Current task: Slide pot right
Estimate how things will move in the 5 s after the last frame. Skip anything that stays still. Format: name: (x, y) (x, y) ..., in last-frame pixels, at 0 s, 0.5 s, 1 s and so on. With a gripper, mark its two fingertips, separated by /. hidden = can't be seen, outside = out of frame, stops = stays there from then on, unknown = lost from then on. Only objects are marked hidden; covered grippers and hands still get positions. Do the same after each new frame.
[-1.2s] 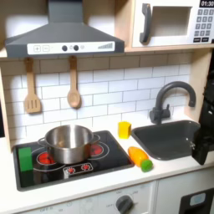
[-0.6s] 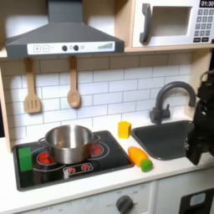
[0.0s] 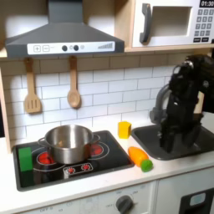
gripper: (166, 150)/(183, 144) (144, 142)/(161, 136) (127, 132)/(144, 127) (108, 127)/(124, 121) (94, 126)/(110, 121) (83, 125)/(99, 120) (74, 125)/(90, 121) (69, 131)/(85, 127) (67, 136)/(83, 132) (66, 139)/(82, 135) (66, 143)/(82, 139)

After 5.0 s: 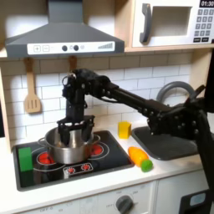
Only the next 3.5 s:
steel pot: (69, 144) (69, 144) (75, 144) (83, 145) (92, 145) (100, 146) (106, 146) (108, 146)
gripper: (66, 143)/(82, 139) (67, 147)/(83, 142) (72, 150)/(88, 146) (82, 147)/(98, 143) (91, 146)/(107, 142) (101, 145)/(118, 142) (106, 145)/(122, 142) (111, 136)/(127, 133)

